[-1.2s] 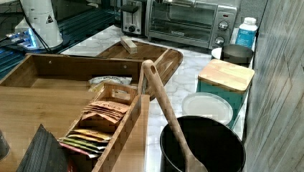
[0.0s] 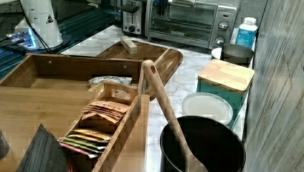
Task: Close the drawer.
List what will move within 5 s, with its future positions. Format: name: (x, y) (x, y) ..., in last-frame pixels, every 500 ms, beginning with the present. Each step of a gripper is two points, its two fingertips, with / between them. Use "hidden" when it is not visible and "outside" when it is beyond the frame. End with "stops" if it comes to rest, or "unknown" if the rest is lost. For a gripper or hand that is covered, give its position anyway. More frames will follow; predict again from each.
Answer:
wooden drawer: (78, 77) (78, 77) (78, 77) (78, 77) (78, 78) (78, 78) (78, 79) (75, 84) (68, 96) hidden hidden
robot gripper: outside outside outside (112, 50)/(114, 48) (105, 54)/(106, 52) (95, 60)/(97, 57) (86, 65)/(88, 62) (88, 68)/(90, 65) (88, 77)/(90, 74) (83, 94)/(85, 91) (81, 97)/(83, 94)

